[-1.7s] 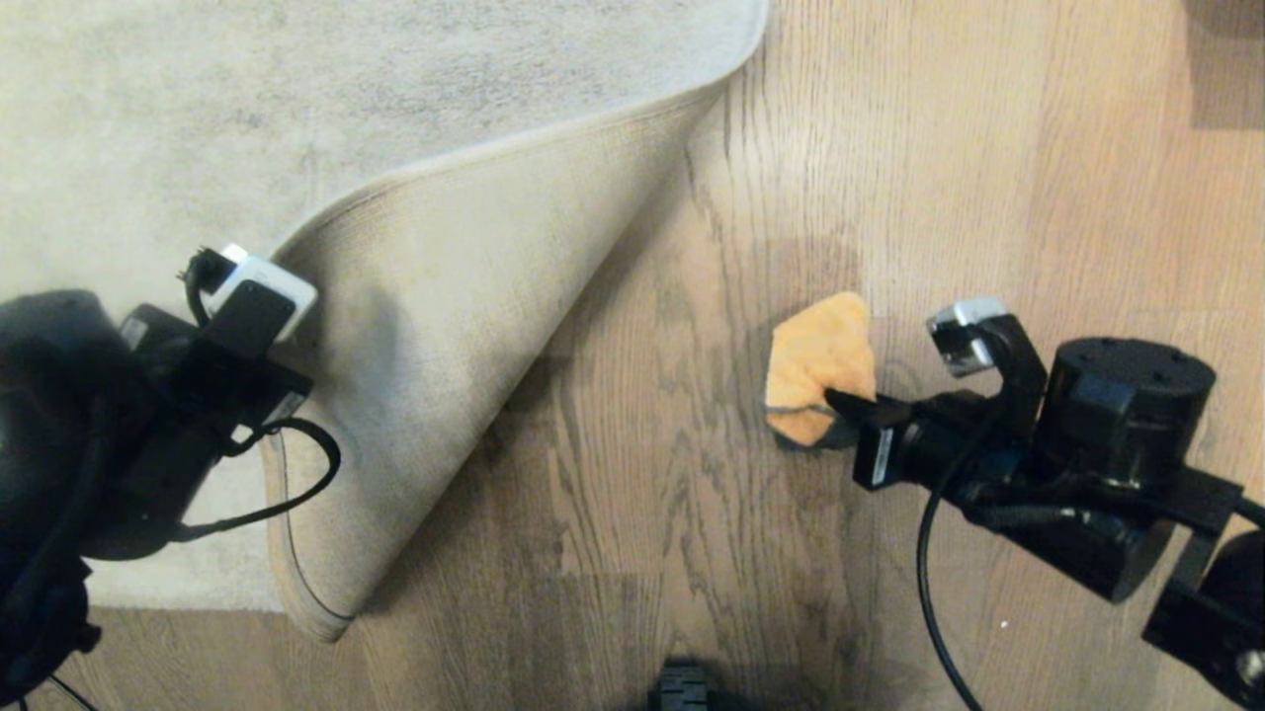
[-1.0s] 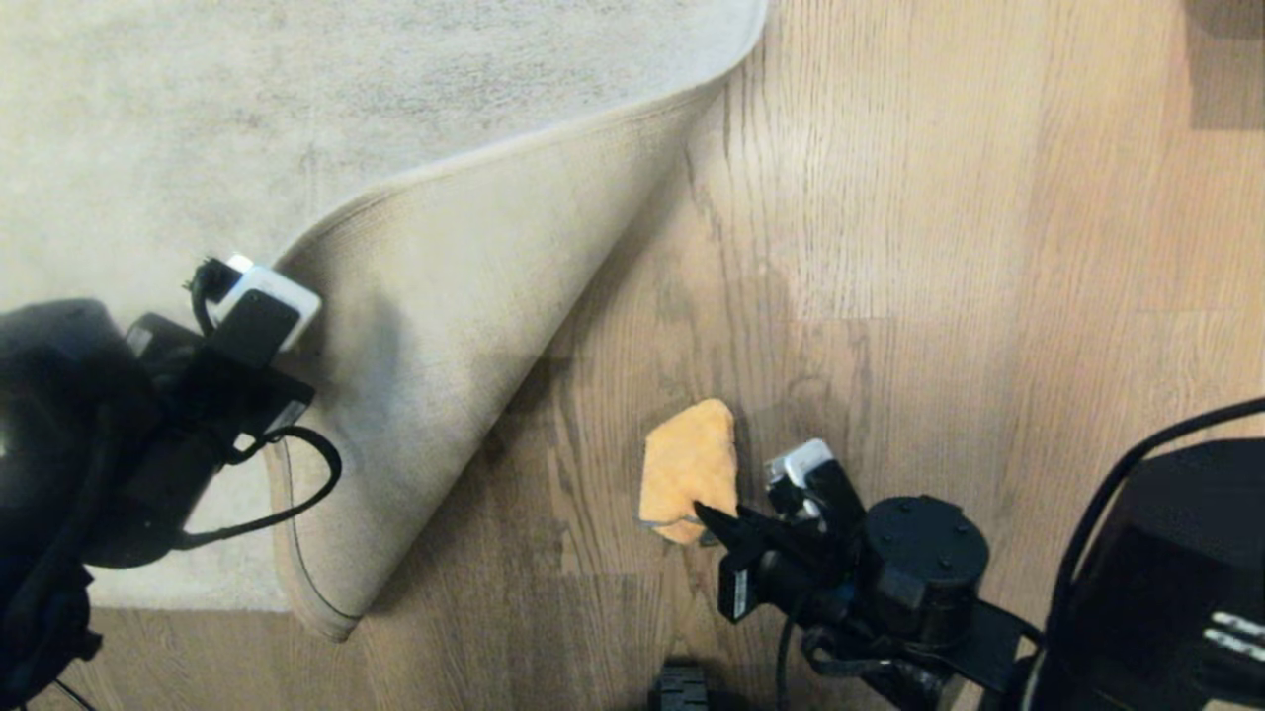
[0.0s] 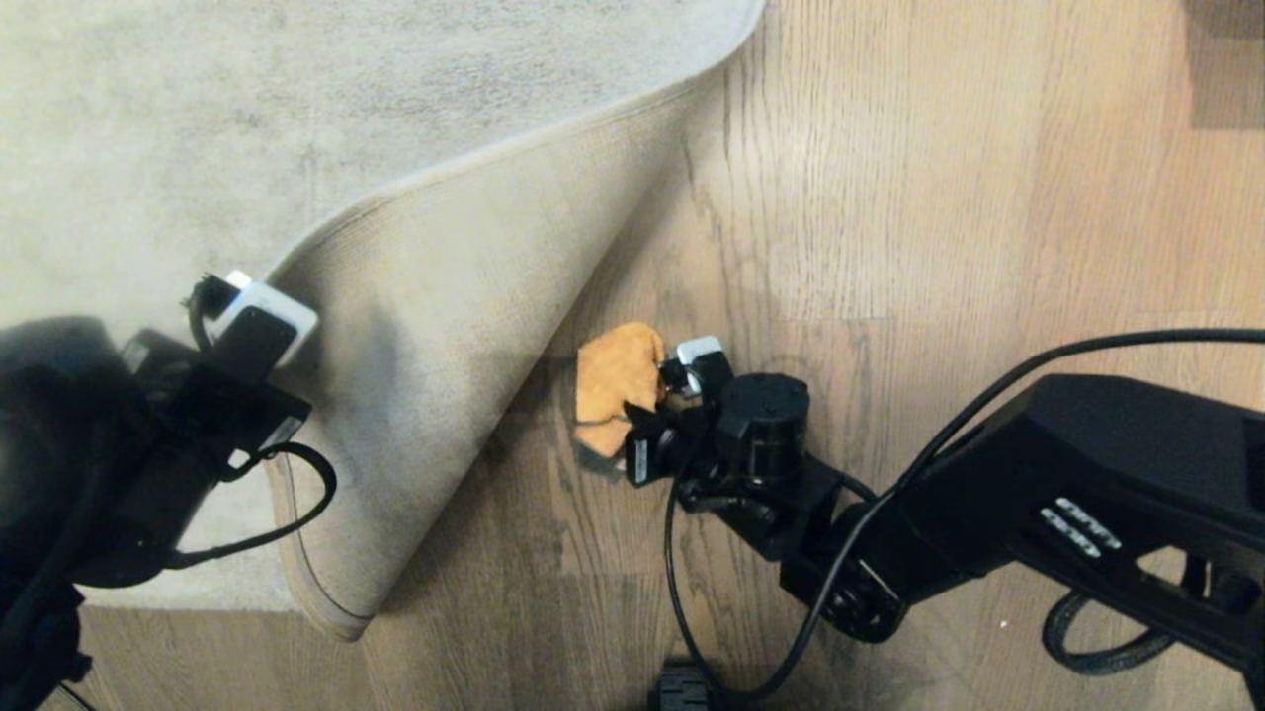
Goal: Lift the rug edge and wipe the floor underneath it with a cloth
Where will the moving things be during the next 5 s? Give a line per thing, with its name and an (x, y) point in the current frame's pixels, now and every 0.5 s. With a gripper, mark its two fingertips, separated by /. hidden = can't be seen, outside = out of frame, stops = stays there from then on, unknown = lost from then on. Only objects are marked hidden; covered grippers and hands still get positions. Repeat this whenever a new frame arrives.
orange cloth: (619, 389) (667, 298) (720, 221) (801, 267) (804, 353) (738, 416) (670, 463) (635, 444) (623, 383) (611, 322) (663, 244)
robot's right gripper: (632, 394)/(635, 393) (684, 286)/(687, 285) (739, 224)/(742, 224) (831, 273)/(834, 273) (835, 383)/(839, 383) (749, 446)/(752, 444) (683, 502)/(686, 500) (636, 471)/(639, 470) (612, 397)/(614, 396) (632, 314)/(635, 314) (711, 259)/(714, 259)

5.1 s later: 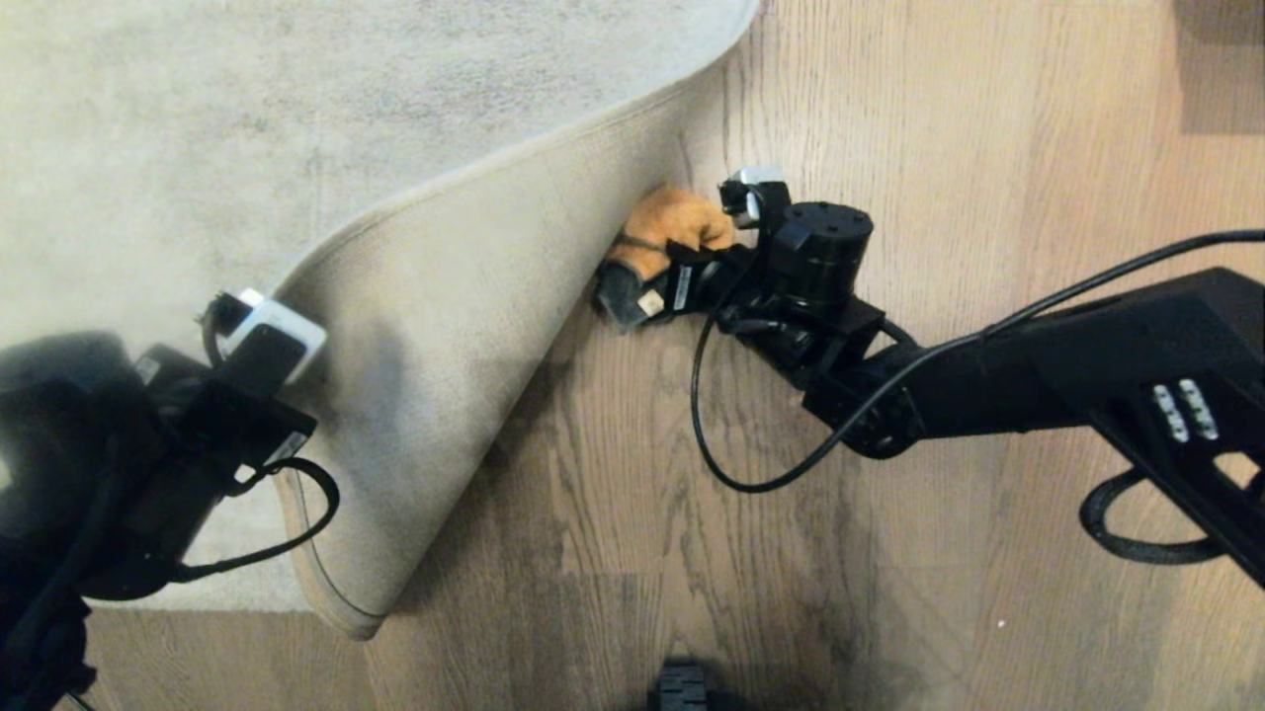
orange cloth: (672, 233) (754, 274) (710, 355) (624, 401) (612, 359) (633, 292) (735, 223) (870, 216) (1023, 255) (1163, 347) (1213, 473)
robot's left gripper: (273, 361)/(282, 366) (273, 361)/(282, 366) (269, 363)/(279, 368) (265, 365)/(275, 370) (264, 368)/(273, 373) (263, 369)/(273, 374) (257, 381)/(266, 386) (267, 383)/(276, 388) stops
robot's right gripper: (723, 256)/(726, 256) (786, 296)/(788, 295) (729, 376)/(732, 375) (626, 428)/(629, 426) (596, 385)/(599, 384) (644, 291)/(647, 291) (743, 224)/(746, 224) (873, 213)/(877, 213) (1039, 271)/(1044, 271) (1212, 370)/(1218, 370) outside

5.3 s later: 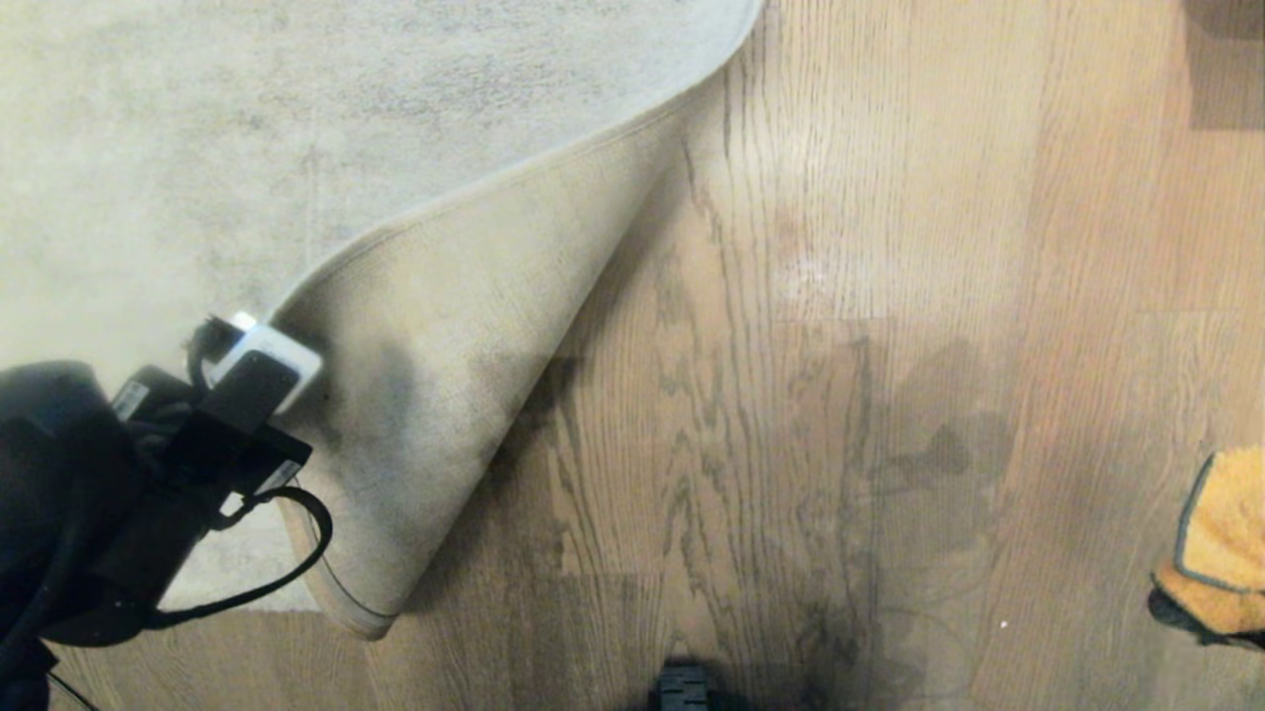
light grey rug: (322, 267) (322, 267) (323, 267) (327, 269) (328, 269) (328, 269) (329, 270) (330, 271) (334, 273) (344, 277) (348, 278)
orange cloth: (1224, 541) (1227, 614) (1229, 657) stops
robot's left gripper: (273, 379)/(282, 384) (273, 382)/(283, 387) (278, 387)/(288, 393) (287, 396)/(297, 402) (283, 387)/(293, 393) (272, 385)/(283, 390) (281, 410)/(292, 415) (291, 408)/(301, 413) (286, 401)/(317, 415) (272, 380)/(367, 420) (261, 329)/(391, 375)

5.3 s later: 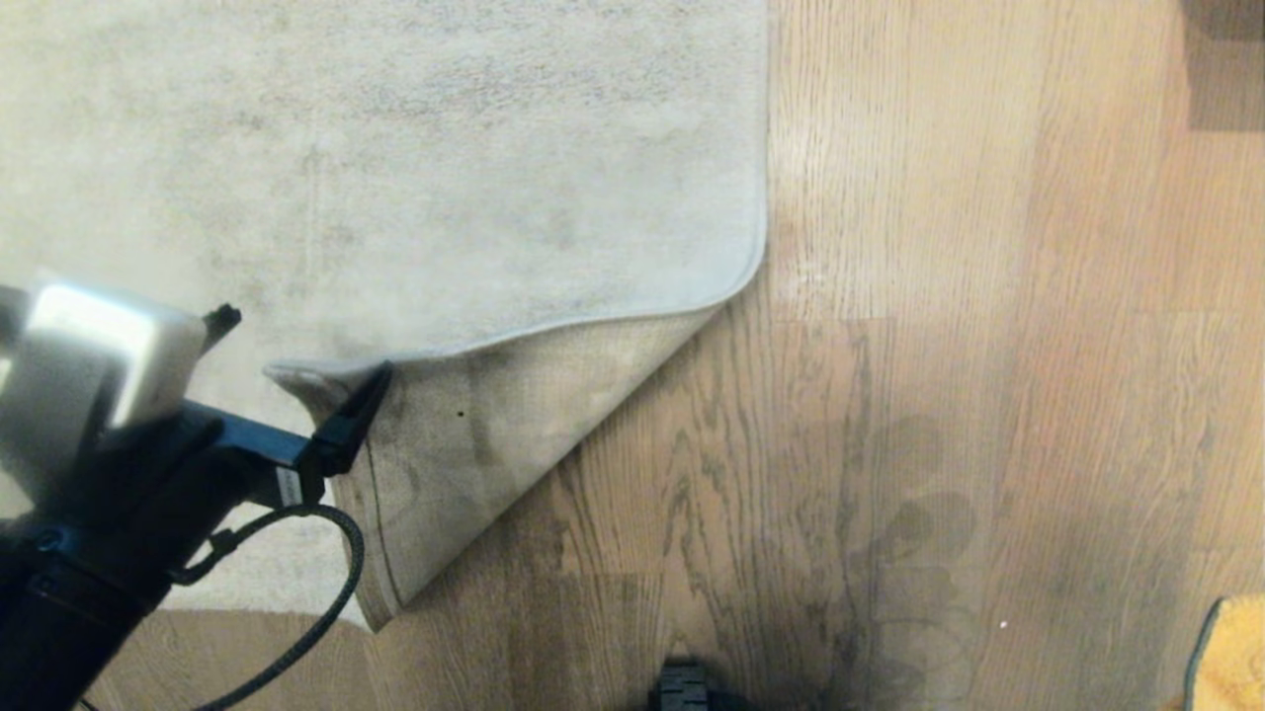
light grey rug: (350, 278) (383, 314) stops
robot's left gripper: (260, 320)/(401, 368) (254, 330)/(401, 372) (282, 378)/(424, 429) (338, 450)/(462, 515) (365, 487)/(478, 562) (435, 536)/(476, 568) (542, 549)/(545, 551) (612, 554)/(613, 555) (638, 574)/(640, 575) (679, 557)/(681, 559) (687, 538)/(688, 539)

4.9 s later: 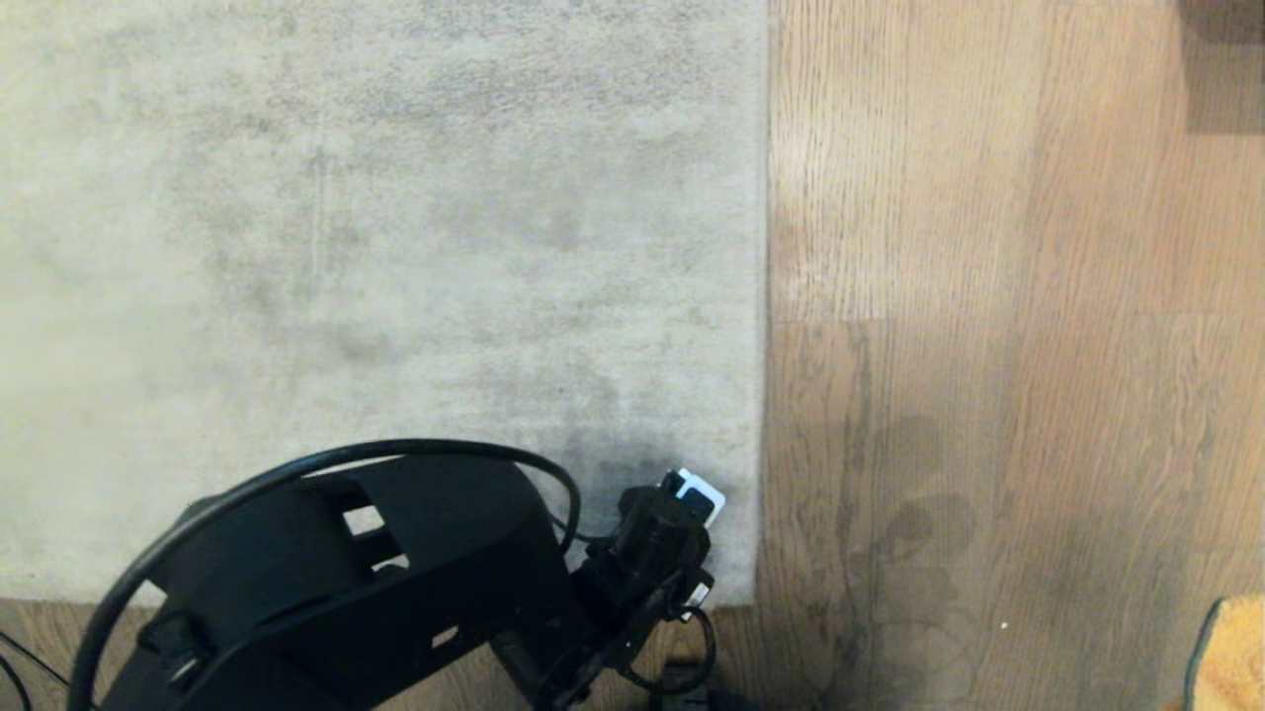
robot's left gripper: (687, 541)/(689, 542) (689, 517)/(690, 518) (670, 471)/(672, 472) (567, 479)/(569, 480) (375, 527)/(378, 528) (229, 612)/(233, 613) (178, 688)/(181, 689) outside outside outside outside

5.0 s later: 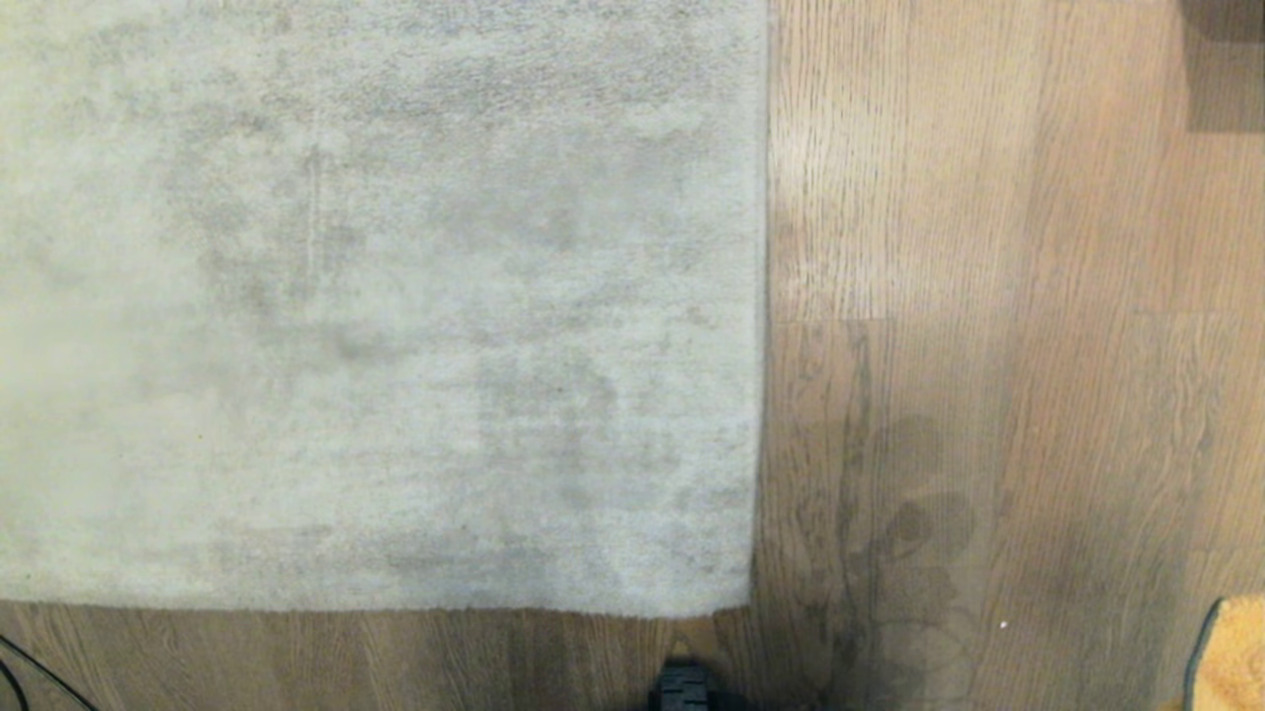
light grey rug: (379, 304) (379, 304) (379, 304) (379, 304) (379, 304) (379, 304) (362, 301) (323, 301) (279, 302) (268, 301) (262, 300)

